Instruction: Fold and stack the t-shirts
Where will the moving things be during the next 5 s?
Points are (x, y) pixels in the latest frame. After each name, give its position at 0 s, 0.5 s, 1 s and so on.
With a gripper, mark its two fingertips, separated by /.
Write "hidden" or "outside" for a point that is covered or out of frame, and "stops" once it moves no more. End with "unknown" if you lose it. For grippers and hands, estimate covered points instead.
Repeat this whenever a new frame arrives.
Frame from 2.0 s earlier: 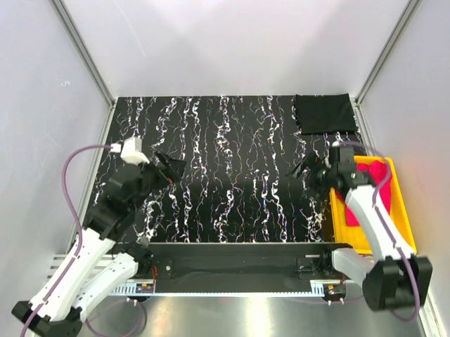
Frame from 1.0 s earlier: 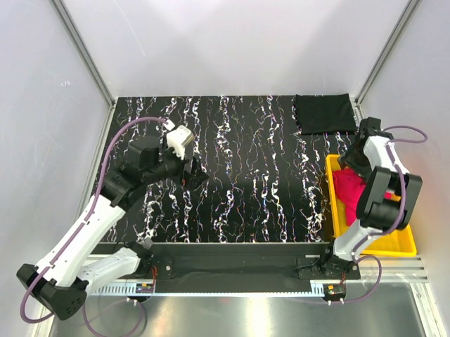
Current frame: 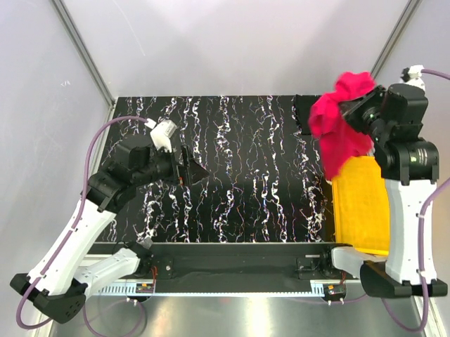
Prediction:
red t-shirt: (342, 122) (245, 189) (240, 203) (238, 205) (236, 203) (230, 171) (237, 150) (210, 164) (181, 169) (208, 179) (217, 189)
left gripper: (209, 173)/(202, 178) (200, 168)/(191, 178) (210, 167)/(210, 186) (209, 162)/(211, 176) (209, 157)/(209, 164) (193, 129)/(191, 133) (148, 106)/(146, 111) (126, 98)/(123, 104) (68, 116)/(65, 119) (157, 106)/(155, 110) (172, 129)/(165, 131)
right gripper: (339, 104)/(342, 112) (277, 166)/(282, 172) (258, 193)/(278, 202) (256, 192)/(272, 198) (261, 180)/(269, 183) (275, 148)/(278, 152) (303, 144)/(305, 149) (287, 148)/(289, 152) (279, 166)/(281, 170) (268, 145)/(270, 148) (275, 150)/(283, 158)

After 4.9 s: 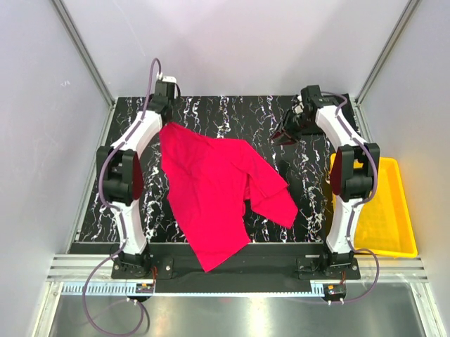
red t-shirt: (217, 189) (217, 189) (217, 189) (216, 181) (215, 179) (215, 179) (215, 179) (215, 178) (215, 178) (216, 177) (216, 173)
left gripper: (169, 122)/(165, 124) (180, 148)/(165, 150) (201, 200)/(177, 205) (196, 170)/(173, 175) (183, 191)/(167, 200) (170, 222)/(160, 234) (171, 221)/(162, 233) (170, 220)/(165, 228) (170, 217)/(168, 223) (172, 210)/(169, 215) (166, 196)/(164, 200)
right gripper: (271, 138)/(278, 145) (286, 186)/(295, 197) (279, 201)/(299, 216) (278, 198)/(297, 211) (276, 198)/(293, 210) (272, 200)/(289, 210) (272, 200)/(288, 210) (276, 211)/(290, 221) (281, 213)/(292, 225) (282, 214)/(293, 225) (283, 204)/(288, 211)

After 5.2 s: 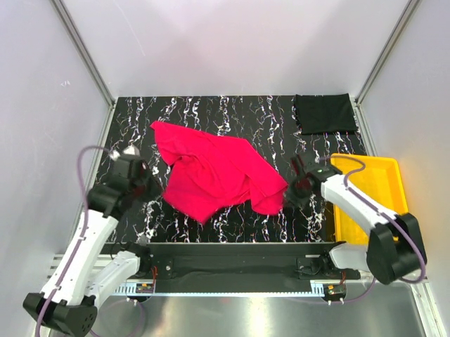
red t-shirt: (216, 171) (200, 163) (215, 175) (228, 188) (231, 193) (231, 194) (228, 192) (223, 189) (225, 191) (226, 192) (220, 188)
left gripper: (163, 191)/(161, 194) (131, 150)/(130, 154) (134, 155)/(132, 159) (145, 174)/(142, 181) (152, 181)/(147, 190) (162, 192)/(150, 203) (157, 189)/(145, 199) (135, 163)/(129, 174) (153, 176)/(142, 185) (170, 181)/(155, 188) (171, 184)/(157, 191)
right gripper: (284, 199)/(286, 204) (295, 161)/(297, 165) (292, 182)/(294, 185) (286, 200)/(293, 215) (274, 204)/(290, 209) (274, 200)/(288, 203) (267, 188)/(279, 191) (263, 185)/(277, 188) (278, 212)/(288, 215) (270, 211)/(280, 213) (252, 192)/(261, 194)

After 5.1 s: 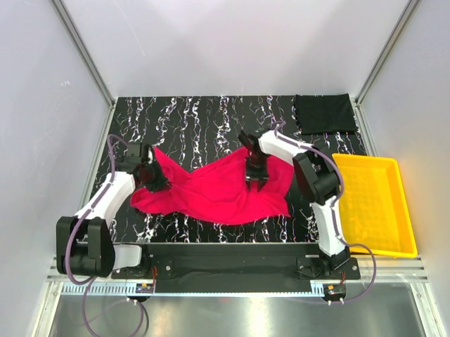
red t-shirt: (219, 187) (220, 183) (220, 180) (220, 180) (204, 167) (175, 141) (147, 118) (193, 177) (230, 179) (220, 162) (216, 156)
left gripper: (170, 185)/(157, 192) (168, 182)/(158, 187) (166, 180)/(159, 185) (165, 176)/(159, 180) (140, 129)/(136, 132) (91, 71)/(87, 73) (44, 15)/(39, 14) (69, 41)/(64, 41) (159, 101)/(157, 106) (160, 101)/(157, 105) (152, 93)/(149, 97)
right gripper: (249, 190)/(258, 191) (271, 195)/(279, 202) (286, 199)/(293, 208) (287, 194)/(291, 199) (295, 153)/(297, 157) (314, 118)/(317, 122) (333, 83)/(335, 88) (328, 88)/(330, 92) (293, 105)/(295, 109) (286, 101)/(288, 105) (290, 95)/(293, 98)

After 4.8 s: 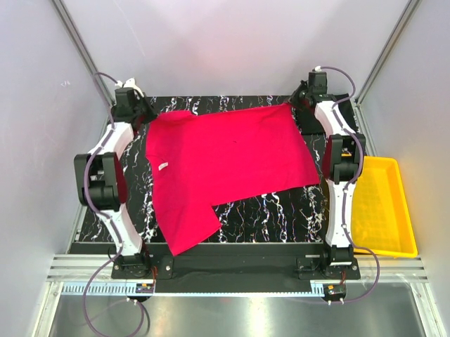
red t-shirt: (220, 162) (210, 146) (167, 91) (196, 142) (224, 167) (231, 166) (230, 165) (230, 167) (233, 169) (235, 172) (236, 173)
left gripper: (157, 114)/(155, 118) (143, 59)/(140, 65) (47, 17)/(41, 15) (81, 23)/(77, 25) (140, 81)/(136, 83) (168, 108)/(164, 110) (169, 112)/(165, 115) (167, 123)/(165, 126) (168, 135)/(165, 138) (168, 147)/(165, 150) (167, 157)/(164, 161)
right gripper: (288, 100)/(291, 104) (294, 86)/(297, 90) (335, 49)/(337, 53) (321, 59)/(324, 64) (297, 82)/(300, 86) (284, 95)/(287, 98) (287, 99)/(290, 103) (292, 104)/(295, 107) (294, 104)/(296, 107) stops

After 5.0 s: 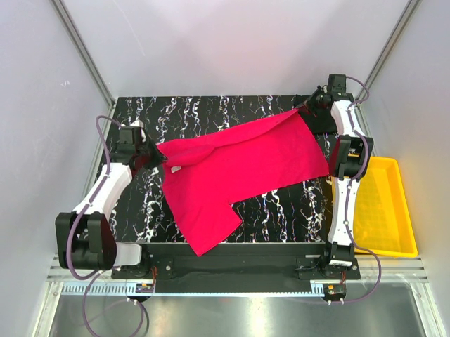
red t-shirt: (236, 173) (236, 173) (236, 173) (236, 173) (224, 168) (208, 168) stops
left gripper: (167, 158)/(164, 161) (168, 168)/(165, 171) (168, 157)/(156, 166) (174, 147)/(163, 157) (166, 141)/(155, 150) (153, 138)/(141, 148) (170, 152)/(156, 159) (173, 151)/(157, 153) (171, 146)/(154, 148) (167, 145)/(149, 148) (167, 146)/(148, 150)
right gripper: (295, 107)/(298, 110) (297, 110)/(300, 112) (306, 116)/(318, 123) (247, 158)/(256, 160) (221, 182)/(228, 182) (204, 178)/(212, 180) (205, 164)/(214, 167) (203, 156)/(213, 161) (184, 153)/(190, 156) (168, 150)/(175, 155) (168, 148)/(174, 153)

